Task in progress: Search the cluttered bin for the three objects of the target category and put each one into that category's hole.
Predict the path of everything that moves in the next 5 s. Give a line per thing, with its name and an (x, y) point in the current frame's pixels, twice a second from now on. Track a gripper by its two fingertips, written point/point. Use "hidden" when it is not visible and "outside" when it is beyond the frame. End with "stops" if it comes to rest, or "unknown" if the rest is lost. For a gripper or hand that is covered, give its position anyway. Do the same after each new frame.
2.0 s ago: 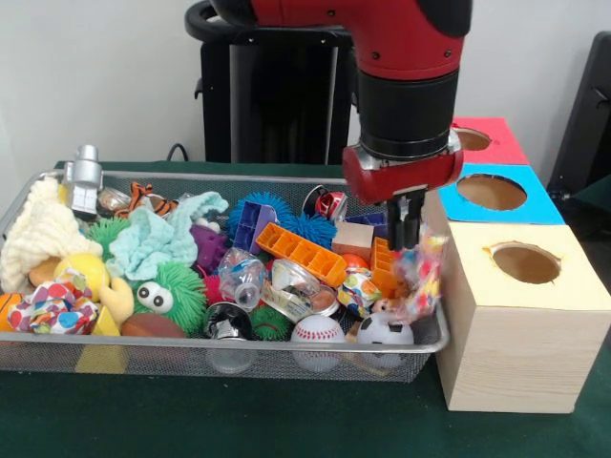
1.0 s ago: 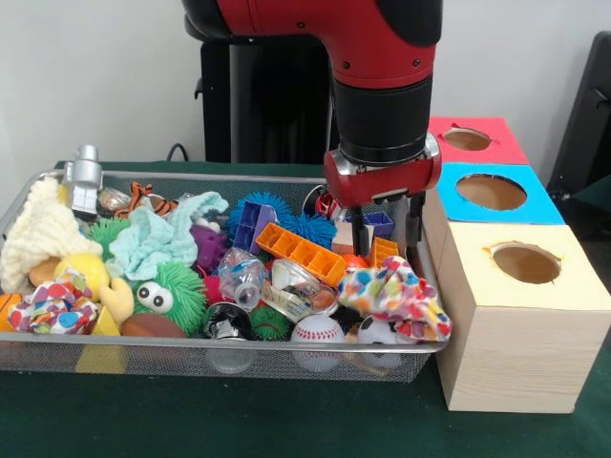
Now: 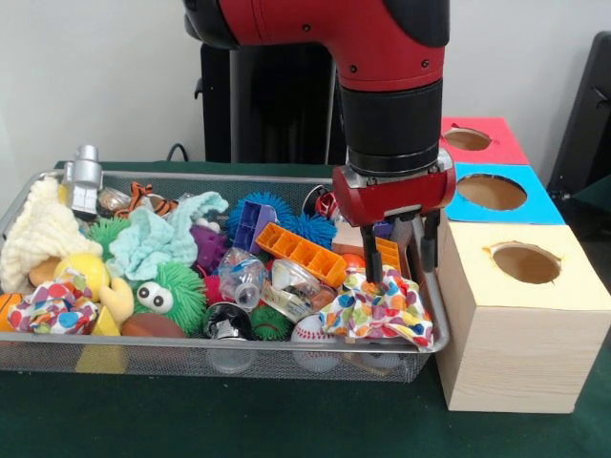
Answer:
crumpled polka-dot paper: (381, 309) (381, 309) (381, 309) (380, 311) (381, 318) (398, 321) (416, 322) (422, 323) (423, 323) (427, 299) (422, 254)
gripper: (417, 271)/(379, 281) (418, 272)/(380, 281) (386, 278)/(352, 287) (365, 290)/(331, 299) (355, 317)/(320, 326) (379, 321)/(344, 332) (408, 322)/(373, 335) (402, 329)/(401, 330) (402, 330)/(402, 330) (404, 303)/(404, 303) (397, 262)/(397, 262)

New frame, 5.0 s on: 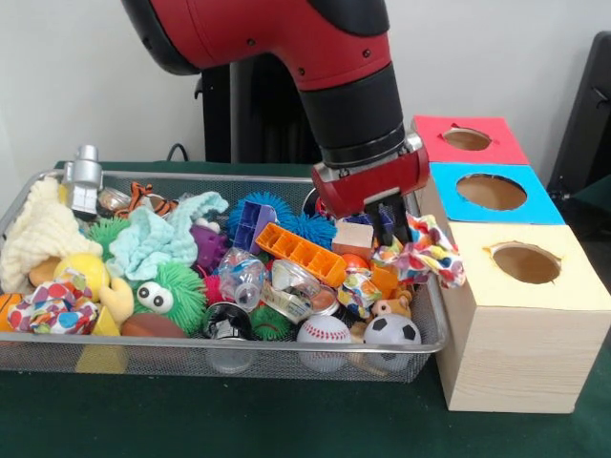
crumpled polka-dot paper: (422, 254) (457, 242) (513, 234) (558, 227) (559, 239) (559, 247) (546, 260) (545, 265) (550, 269) (553, 270) (557, 268)
gripper: (397, 262)/(397, 262) (428, 249)/(428, 249) (484, 242)/(484, 242) (530, 234)/(530, 234) (539, 243)/(539, 243) (529, 259)/(529, 259) (511, 271)/(511, 271) (502, 278)/(502, 278) (502, 298)/(502, 298) (505, 306)/(505, 306) (512, 311)/(507, 314)

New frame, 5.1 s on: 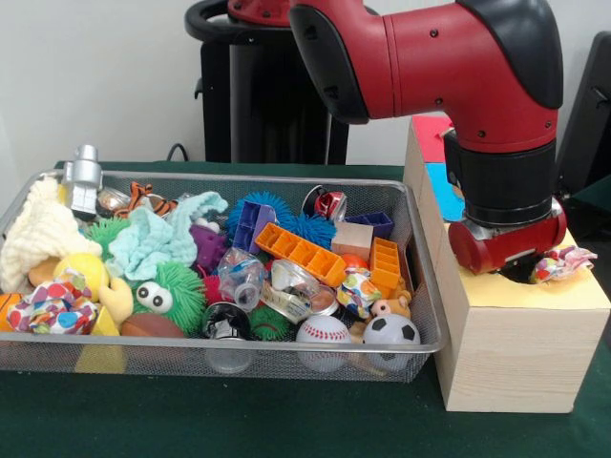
gripper: (512, 313)/(506, 315) (513, 314)/(506, 317) (513, 312)/(506, 315) (508, 290)/(501, 293) (507, 270)/(500, 274) (506, 255)/(498, 259) (484, 234)/(447, 247) (464, 219)/(427, 232) (412, 226)/(376, 236) (334, 253)/(297, 260) (211, 267)/(168, 270)

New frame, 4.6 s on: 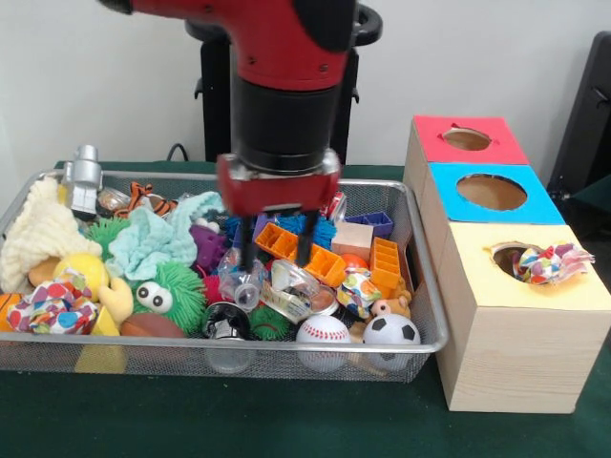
gripper: (287, 266)/(248, 272) (176, 263)/(132, 265) (102, 264)/(54, 264) (102, 279)/(55, 280) (123, 294)/(78, 296) (120, 301)/(76, 303) (114, 309)/(69, 312) (109, 329)/(64, 332) (123, 341)/(78, 344) (124, 319)/(80, 322) (93, 295)/(47, 295)

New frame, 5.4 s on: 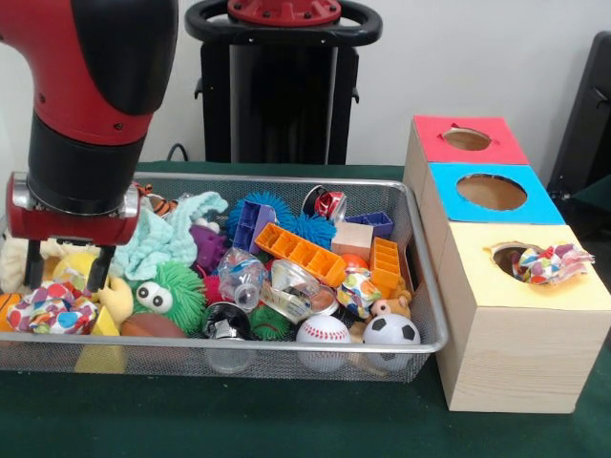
crumpled polka-dot paper: (53, 307) (53, 307) (52, 309) (47, 311) (45, 313) (45, 315) (41, 316) (40, 319) (41, 321) (45, 320) (61, 311)
gripper: (80, 289)/(34, 289) (86, 292)/(43, 293) (81, 292)/(40, 293) (74, 294)/(33, 295) (71, 296)/(30, 296) (70, 298)/(29, 299) (56, 310)/(14, 311) (53, 312)/(11, 312) (34, 315)/(34, 315) (35, 320)/(35, 320) (58, 303)/(58, 303)

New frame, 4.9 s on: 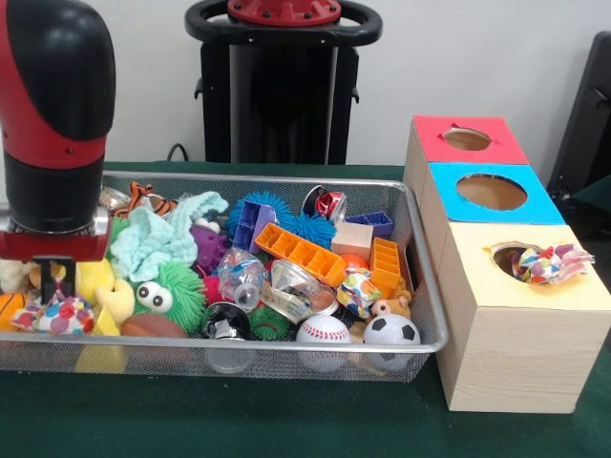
crumpled polka-dot paper: (552, 264) (552, 264) (552, 264) (552, 264) (552, 264) (552, 264) (554, 264) (564, 264) (562, 265) (559, 265) (557, 265)
crumpled polka-dot paper: (54, 314) (86, 301) (145, 281) (219, 261) (294, 248) (364, 253) (426, 259) (471, 258) (477, 261) (475, 264) (462, 242)
gripper: (52, 309)/(52, 309) (79, 293)/(79, 293) (131, 275)/(131, 275) (208, 252)/(208, 252) (280, 241)/(280, 241) (348, 248)/(348, 248) (409, 253)/(409, 253) (466, 248)/(466, 248) (473, 252)/(473, 252) (469, 256)/(469, 256) (452, 239)/(452, 239)

